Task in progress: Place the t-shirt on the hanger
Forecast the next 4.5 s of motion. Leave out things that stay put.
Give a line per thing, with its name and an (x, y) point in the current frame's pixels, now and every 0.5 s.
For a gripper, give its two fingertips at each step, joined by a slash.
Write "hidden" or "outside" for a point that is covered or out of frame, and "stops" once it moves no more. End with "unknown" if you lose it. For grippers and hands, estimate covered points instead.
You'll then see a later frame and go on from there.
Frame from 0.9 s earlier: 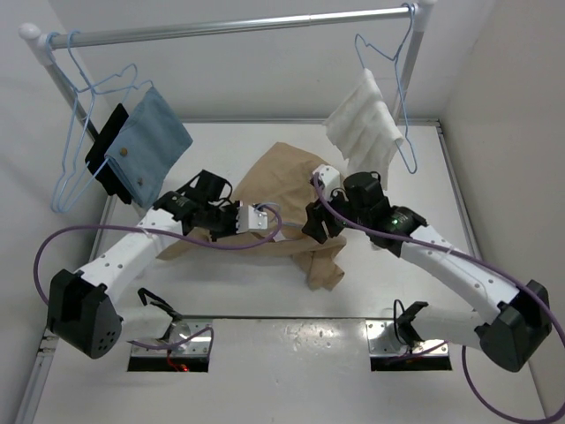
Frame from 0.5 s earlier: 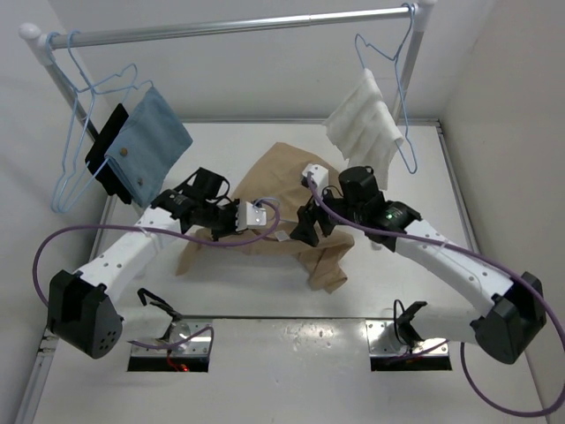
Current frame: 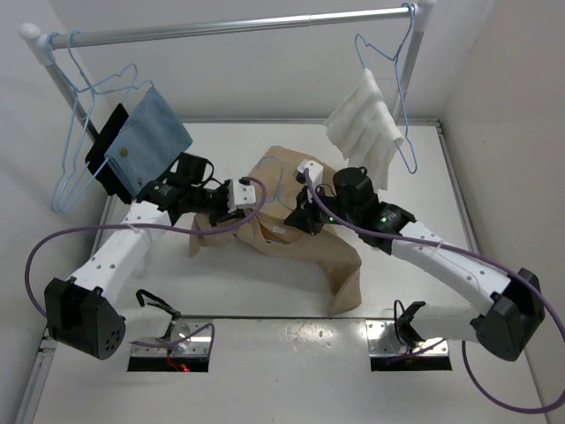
tan t-shirt: (292, 221) (300, 213) (310, 165) (319, 141) (325, 148) (334, 151) (335, 147) stops
light blue wire hanger: (275, 214) (300, 186) (321, 117) (341, 75) (347, 72) (352, 85) stops
robot's left gripper: (242, 212)/(243, 214) (227, 173)/(237, 204) (215, 163)/(235, 193) (217, 182)/(236, 209) (217, 186)/(236, 213) (217, 204)/(236, 228) (200, 213)/(226, 228) (186, 222)/(215, 228) (180, 223)/(209, 227) unknown
robot's right gripper: (287, 219)/(287, 218) (310, 194)/(310, 194) (324, 121)/(325, 121) (349, 76)/(351, 76) (355, 82)/(357, 81) (356, 104)/(392, 98) (407, 115)/(456, 110) (322, 251)/(344, 234) (339, 256)/(366, 262) unknown

